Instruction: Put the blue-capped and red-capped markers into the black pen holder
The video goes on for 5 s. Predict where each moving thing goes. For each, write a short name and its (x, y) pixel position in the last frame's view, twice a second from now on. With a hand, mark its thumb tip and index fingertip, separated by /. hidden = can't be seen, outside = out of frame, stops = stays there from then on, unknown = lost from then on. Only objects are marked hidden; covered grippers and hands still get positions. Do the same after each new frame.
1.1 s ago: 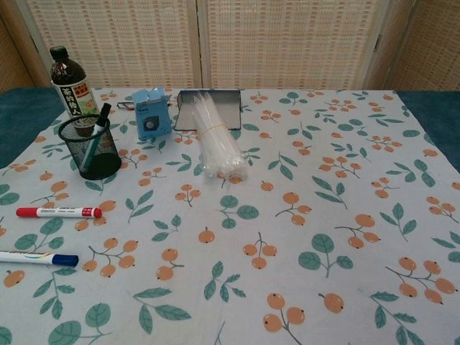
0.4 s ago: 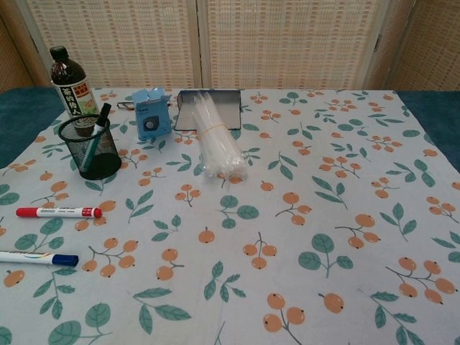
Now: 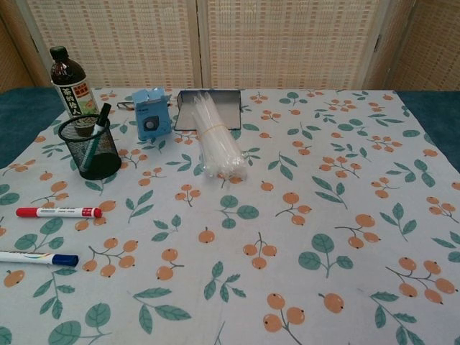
blue-capped marker: (37, 258) (37, 258) (37, 258) (29, 260) (15, 229) (5, 162) (28, 60) (68, 59) (70, 86) (96, 135) (96, 135)
five-fingered robot hand: outside (6, 265)/(45, 212) (38, 281)/(78, 238) (30, 270)/(51, 248) (15, 238)/(25, 219) (3, 171)/(3, 150) (25, 64)/(24, 35) (67, 58)/(57, 29) (69, 85)/(61, 59) (71, 101)/(84, 79) (24, 130)/(36, 115)

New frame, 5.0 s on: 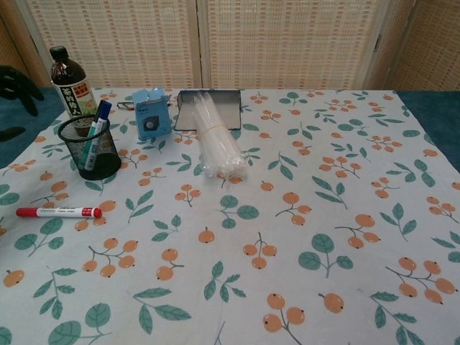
red-capped marker: (59, 213) (59, 213) (62, 209) (65, 203) (62, 206) (45, 185) (39, 131) (74, 93) (86, 113) (95, 138) (95, 138)
five-fingered robot hand: (24, 130)/(36, 115) (0, 241)/(7, 203) (40, 240)/(52, 207) (67, 231)/(79, 200) (75, 221)/(80, 198) (64, 194)/(62, 180) (52, 138)/(51, 124) (80, 88)/(78, 75) (91, 102)/(92, 82) (89, 119)/(103, 77) outside

